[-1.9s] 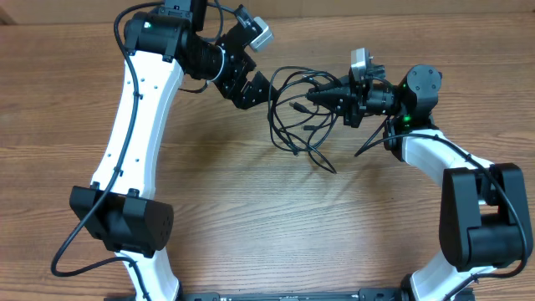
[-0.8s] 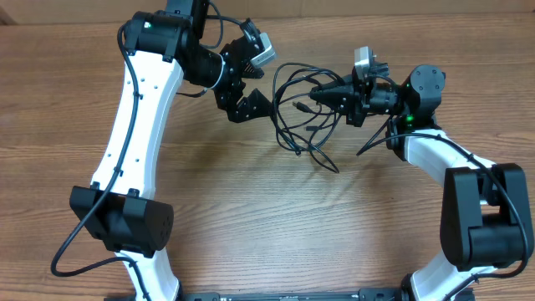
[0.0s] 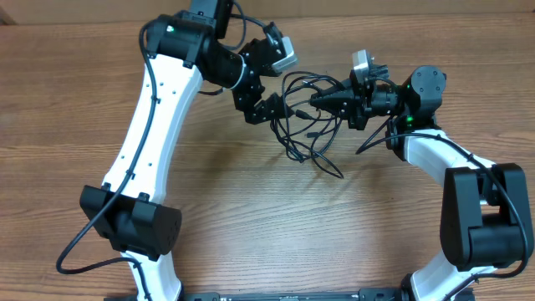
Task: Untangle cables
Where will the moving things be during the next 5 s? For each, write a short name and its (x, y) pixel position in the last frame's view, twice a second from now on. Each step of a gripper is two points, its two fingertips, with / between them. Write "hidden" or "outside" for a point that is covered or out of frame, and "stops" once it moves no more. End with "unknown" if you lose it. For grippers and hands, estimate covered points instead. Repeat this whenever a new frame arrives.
tangled black cables: (308, 119) (307, 120) (306, 119) (305, 118) (301, 115) (289, 102) (270, 83) (251, 80) (250, 82) stops
robot's left gripper: (283, 76)/(294, 113) (288, 78)/(299, 116) (295, 93)/(295, 95) (295, 93)/(295, 93) (294, 92)/(294, 93) (276, 76)/(276, 76) (243, 59)/(244, 59) (239, 57)/(239, 57) (227, 65)/(227, 65) (221, 66)/(221, 66) (222, 67)/(222, 66)
robot's right gripper: (312, 99)/(312, 99) (313, 99)/(313, 99) (313, 99)/(313, 99) (312, 100)/(312, 99) (311, 102)/(312, 90) (315, 92)/(321, 80) (321, 84)/(324, 76) (299, 99)/(297, 85) (293, 100)/(292, 90) (287, 97)/(288, 93) (278, 101)/(284, 101)

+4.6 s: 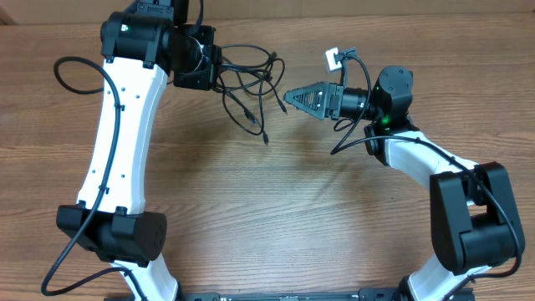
tangled black cables: (248, 84) (252, 86) (255, 87) (256, 87) (251, 86) (241, 86) (205, 94) (180, 103) (179, 102) (194, 94) (211, 85)
robot's left gripper: (220, 66)/(220, 66) (226, 67)/(226, 67) (236, 72)/(236, 71) (242, 69)/(242, 69) (238, 66)/(238, 66) (208, 59)/(208, 59) (150, 67)/(150, 67) (136, 73)/(136, 73) (147, 67)/(147, 67) (173, 50)/(173, 49) (202, 34)/(202, 33)
robot's right gripper: (287, 98)/(289, 94) (274, 102)/(282, 102) (280, 88)/(293, 91) (272, 97)/(282, 98) (276, 100)/(276, 100) (272, 105)/(272, 105) (270, 110)/(270, 110) (271, 106)/(280, 107) (269, 104)/(282, 106) (285, 91)/(299, 95) (264, 112)/(277, 110)

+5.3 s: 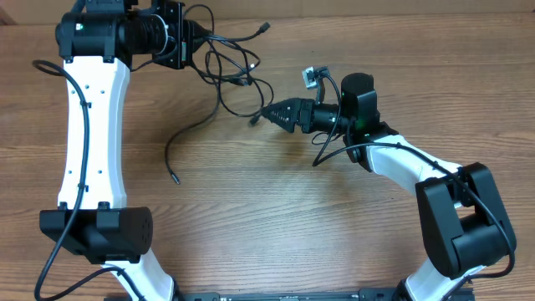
tangled black cables: (221, 80) (247, 84) (242, 88) (225, 94) (218, 96) (212, 97) (170, 116) (190, 108) (228, 101) (239, 102) (244, 99)
robot's left gripper: (210, 35)/(210, 35) (245, 42)/(245, 42) (234, 41)/(234, 41) (177, 41)/(177, 41) (153, 65)/(153, 64) (143, 90)/(143, 90) (113, 100)/(113, 99) (153, 70)/(153, 70) (195, 67)/(195, 67) (215, 68)/(215, 67) (209, 67)/(209, 67)
robot's right gripper: (264, 112)/(277, 110) (266, 107)/(279, 105) (274, 106)/(274, 106) (282, 108)/(282, 108) (312, 97)/(312, 97) (334, 90)/(334, 90) (353, 82)/(353, 82) (327, 91)/(331, 93) (276, 123)/(282, 111) (262, 127)/(270, 116) (265, 119)/(265, 119)

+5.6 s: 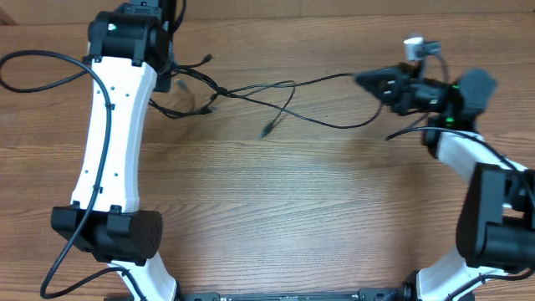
tangled black cables: (249, 97) (237, 101) (225, 105) (228, 105) (250, 110) (262, 119) (268, 126) (277, 135) (282, 139) (287, 141) (290, 143)
robot's left gripper: (150, 70)/(150, 69) (140, 72)/(140, 72) (119, 75)/(119, 75) (146, 57)/(146, 57) (202, 41)/(202, 41) (235, 48)/(236, 48) (262, 60)/(262, 60) (275, 67)/(275, 67) (279, 76)/(279, 76) (282, 77)/(282, 77) (289, 81)/(290, 80)
robot's right gripper: (360, 76)/(360, 76) (392, 74)/(392, 74) (410, 75)/(410, 75) (408, 79)/(404, 78) (346, 96)/(342, 89) (311, 110)/(307, 99) (293, 111)/(291, 103) (290, 107)/(289, 100) (290, 106)/(289, 100) stops

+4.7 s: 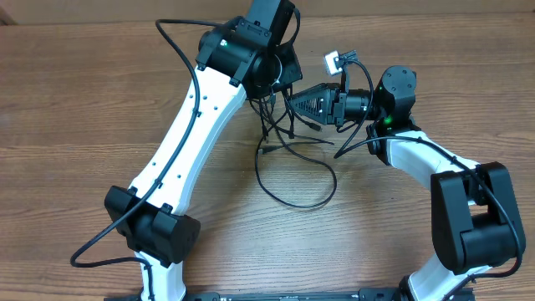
robot's left gripper: (286, 79)/(286, 79) (289, 81)/(290, 80) (287, 80)/(287, 80) (283, 80)/(283, 80) (286, 78)/(286, 78) (288, 79)/(288, 79) (297, 91)/(298, 91) (302, 101)/(303, 101) (290, 80)/(290, 80) (291, 80)/(291, 80) (282, 81)/(282, 81)
robot's right gripper: (290, 103)/(289, 100) (290, 103)/(289, 101) (290, 103)/(289, 101) (289, 102)/(289, 102) (289, 101)/(289, 100) (289, 101)/(289, 101) (300, 93)/(300, 93) (325, 64)/(325, 64) (309, 93)/(311, 88) (287, 105)/(288, 99) (288, 104)/(289, 95)

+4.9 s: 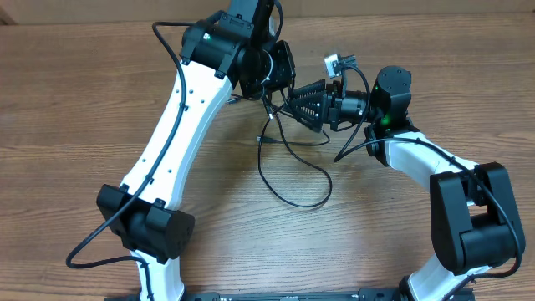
tangled black cables: (286, 136) (283, 134) (283, 135) (282, 134) (282, 136) (282, 138) (282, 137) (278, 111) (248, 77) (225, 74) (225, 94)
robot's left gripper: (287, 80)/(287, 80) (281, 78)/(281, 78) (282, 80)/(282, 80) (281, 78)/(282, 78) (282, 77)/(283, 77) (284, 78)/(285, 77) (285, 81)/(285, 81) (274, 33)/(274, 33) outside outside outside
robot's right gripper: (288, 104)/(289, 95) (288, 105)/(290, 94) (288, 103)/(290, 96) (288, 103)/(290, 96) (289, 99)/(289, 99) (291, 96)/(291, 96) (306, 80)/(306, 80) (313, 84)/(313, 84) (329, 80)/(329, 80) stops

